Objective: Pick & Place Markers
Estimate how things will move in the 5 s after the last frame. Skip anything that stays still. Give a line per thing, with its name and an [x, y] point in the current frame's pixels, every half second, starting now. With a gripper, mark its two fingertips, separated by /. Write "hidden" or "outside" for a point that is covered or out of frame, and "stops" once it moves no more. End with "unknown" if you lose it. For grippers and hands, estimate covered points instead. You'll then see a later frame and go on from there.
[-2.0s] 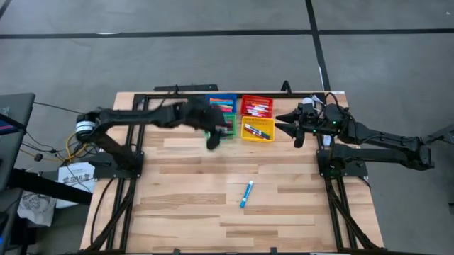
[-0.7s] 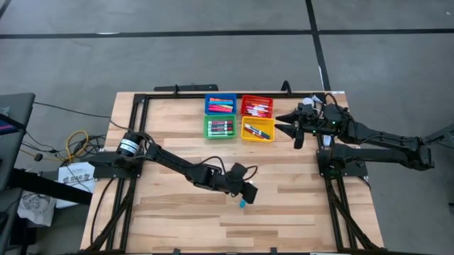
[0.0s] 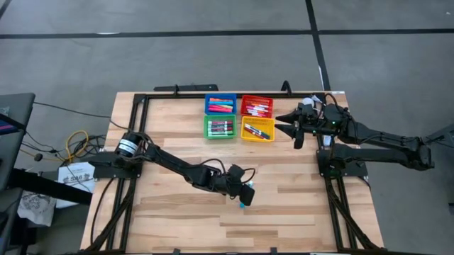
blue marker: [246, 194] [246, 194] [246, 194] [246, 194] [246, 194] [246, 194] [244, 193] [238, 190] [233, 186] [228, 183] [228, 182]
robot's left gripper: [248, 189]/[253, 192] [251, 189]/[256, 192] [253, 190]/[258, 193] [248, 186]/[254, 188] [244, 189]/[250, 192] [243, 192]/[249, 195] [237, 193]/[244, 195] [232, 190]/[238, 193] [225, 182]/[231, 185] stops

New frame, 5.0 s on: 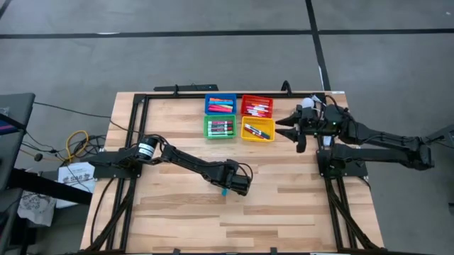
blue marker: [228, 182] [228, 182] [228, 182] [228, 182] [228, 182] [226, 169] [223, 143] [223, 124] [221, 120] [216, 127] [220, 126]
robot's left gripper: [226, 180]/[233, 183] [226, 180]/[232, 183] [226, 180]/[231, 182] [226, 180]/[231, 183] [227, 181]/[230, 182] [229, 168]/[232, 170] [227, 142]/[228, 145] [227, 124]/[228, 127] [224, 120]/[224, 123] [218, 127]/[218, 130] [222, 126]/[222, 129]
robot's right gripper: [275, 129]/[275, 123] [291, 134]/[290, 128] [293, 142]/[292, 137] [288, 156]/[287, 150] stops

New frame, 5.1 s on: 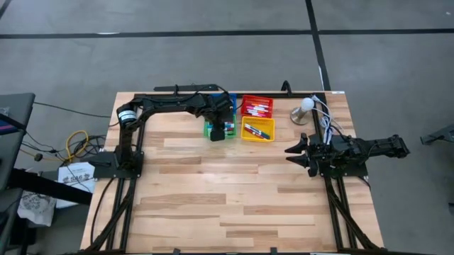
robot's left gripper: [224, 126]/[224, 128] [223, 126]/[223, 129] [223, 124]/[224, 130] [225, 120]/[227, 127] [205, 114]/[206, 122] [195, 136]/[195, 145] [182, 139]/[180, 147] [169, 139]/[167, 147] [173, 144]/[171, 152] [177, 148]/[176, 156] [177, 145]/[176, 152]

